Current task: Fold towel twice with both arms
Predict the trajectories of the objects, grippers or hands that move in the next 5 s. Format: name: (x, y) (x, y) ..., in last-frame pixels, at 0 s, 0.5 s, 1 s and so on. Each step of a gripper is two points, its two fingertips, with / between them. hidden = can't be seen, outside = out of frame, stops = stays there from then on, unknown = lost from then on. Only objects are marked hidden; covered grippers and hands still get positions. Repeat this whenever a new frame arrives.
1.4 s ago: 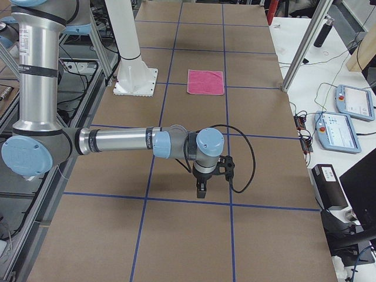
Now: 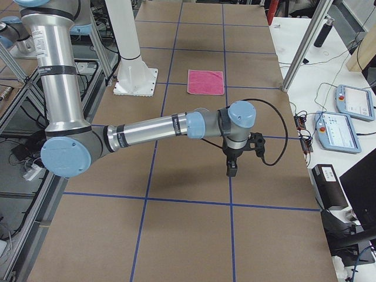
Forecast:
robot's left gripper: outside (231, 6)/(230, 10) (220, 36)/(222, 40) (203, 57)/(207, 60) (192, 64)/(195, 67) (189, 66)/(192, 70) (189, 68)/(192, 71) stops
robot's right gripper: (228, 154)/(229, 173) (244, 127)/(248, 143) (240, 110)/(241, 125) (223, 90)/(221, 105) (214, 88)/(213, 102) stops

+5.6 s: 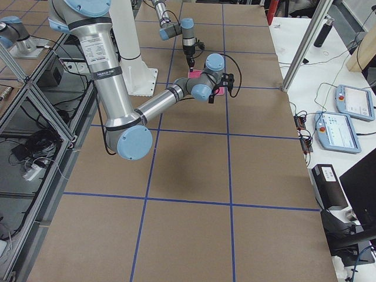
robot's right gripper: (212, 87)/(211, 101) (209, 84)/(208, 98) (203, 78)/(201, 91) (196, 79)/(194, 91) (193, 81)/(191, 93) (191, 83)/(189, 94) (190, 85)/(188, 94) (190, 87)/(189, 93) (190, 88)/(189, 93) stops

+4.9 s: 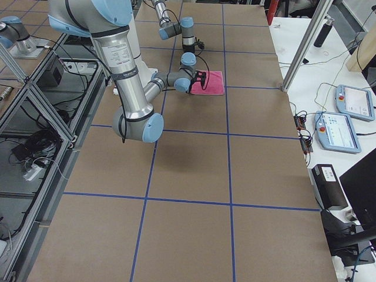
robot's left gripper: (190, 70)/(190, 70) (190, 70)/(190, 70) (190, 70)/(190, 70) (190, 68)/(190, 68) (191, 67)/(191, 67) (198, 64)/(198, 64) (206, 66)/(206, 66) (211, 66)/(211, 66) stops
robot's right gripper: (190, 89)/(189, 91) (190, 89)/(190, 89) (189, 86)/(189, 86) (187, 84)/(187, 84) (191, 84)/(191, 84) (200, 85)/(200, 85) (207, 85)/(207, 85) (211, 84)/(211, 84) (216, 86)/(216, 86) stops

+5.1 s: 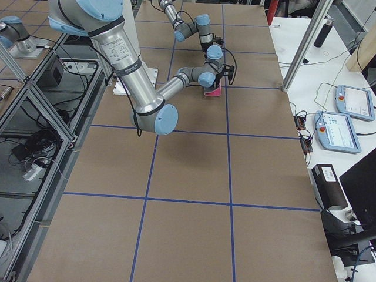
pink and grey towel: (213, 84) (213, 84) (213, 85) (214, 85) (214, 85) (214, 85) (213, 85) (209, 84) (203, 83) (198, 82) (194, 80)
robot's left gripper: (211, 68)/(211, 68) (212, 67)/(212, 67) (213, 64)/(217, 66) (215, 61)/(220, 63) (217, 57)/(223, 60) (217, 57)/(223, 60) (217, 57)/(223, 60) (217, 57)/(223, 59) stops
robot's right gripper: (217, 85)/(217, 85) (218, 84)/(218, 84) (223, 78)/(220, 88) (221, 78)/(217, 90) (213, 83)/(208, 94) (208, 86)/(204, 95) (207, 89)/(204, 95) (206, 91)/(206, 91) (199, 85)/(199, 85) (185, 76)/(185, 76) (176, 67)/(176, 67)

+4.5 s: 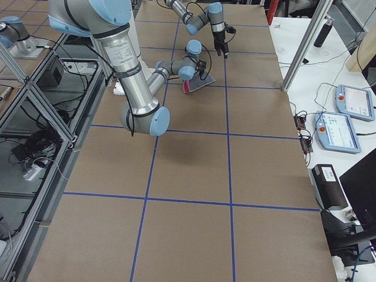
pink and grey towel: (197, 82) (194, 80) (190, 78) (187, 77) stops
robot's left gripper: (219, 55)/(225, 58) (219, 55)/(225, 58) (219, 55)/(224, 58) (214, 55)/(220, 58) (206, 58)/(212, 60) (191, 67)/(197, 70) (184, 71)/(189, 75) (184, 71)/(189, 75) (186, 70)/(190, 74) (182, 64)/(187, 67) (175, 66)/(179, 70)
robot's right gripper: (184, 76)/(184, 76) (176, 67)/(176, 67) (178, 61)/(177, 67) (192, 60)/(188, 72) (210, 73)/(206, 86) (220, 81)/(217, 94) (221, 82)/(218, 96) stops

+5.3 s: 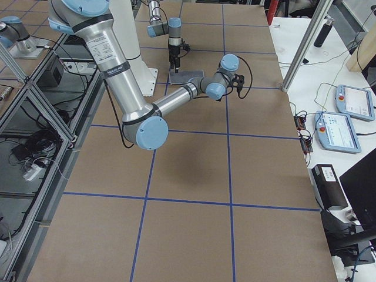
pink and grey towel: (186, 77) (186, 77) (186, 77) (187, 77) (187, 77) (190, 77) (192, 76) (196, 76) (198, 75) (200, 75) (201, 75)
robot's left gripper: (172, 68)/(176, 72) (170, 70)/(173, 73) (169, 71)/(173, 74) (170, 72)/(172, 74) (171, 73)/(171, 73) (174, 71)/(174, 71) (185, 67)/(185, 67) (195, 68)/(195, 68) (199, 68)/(199, 68) (202, 66)/(202, 66) (204, 66)/(204, 66)

